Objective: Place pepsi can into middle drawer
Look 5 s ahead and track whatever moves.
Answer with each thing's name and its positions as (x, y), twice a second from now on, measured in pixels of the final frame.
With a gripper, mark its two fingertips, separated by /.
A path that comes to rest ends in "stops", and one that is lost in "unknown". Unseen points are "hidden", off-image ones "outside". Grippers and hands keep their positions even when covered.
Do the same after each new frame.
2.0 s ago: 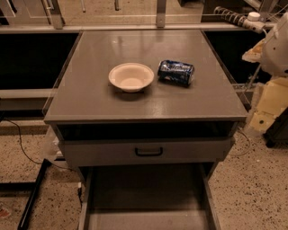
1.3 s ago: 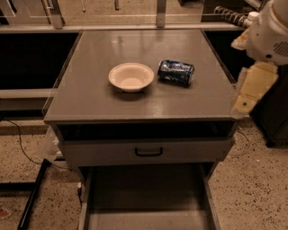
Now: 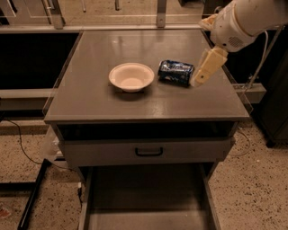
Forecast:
blue Pepsi can: (176, 72) (176, 72) (176, 72) (176, 72) (176, 72) (175, 73) (175, 74) (174, 74) (177, 70) (186, 72) (201, 87)
robot gripper with cream fingers: (195, 84)/(200, 24) (182, 83)/(188, 31) (172, 85)/(179, 41) (171, 89)/(177, 50) (169, 89)/(174, 57) (168, 83)/(171, 63) (168, 81)/(171, 65) (167, 81)/(170, 64) (170, 79)/(171, 59) (178, 82)/(179, 60) (193, 97)/(194, 73)

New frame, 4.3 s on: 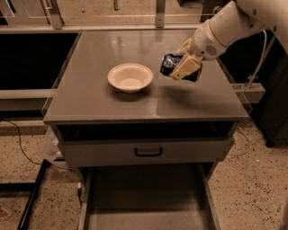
blue Pepsi can: (181, 67) (196, 82) (212, 97) (219, 114) (209, 133) (207, 133) (201, 146) (193, 165) (188, 177) (186, 177) (179, 183)
robot gripper with cream fingers: (174, 77)/(174, 55) (188, 92)/(189, 69) (202, 107)/(204, 82) (208, 125)/(211, 99) (198, 142)/(201, 118) (197, 143)/(200, 118) (191, 156)/(194, 132) (184, 175)/(187, 151) (179, 186)/(182, 164) (177, 186)/(181, 165) (171, 192)/(175, 170)

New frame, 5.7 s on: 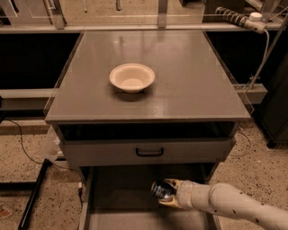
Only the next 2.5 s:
blue Pepsi can: (167, 193) (165, 195) (164, 197) stops
robot gripper with cream fingers: (160, 202)/(163, 181) (157, 204)/(161, 184) (157, 207)/(160, 187) stops

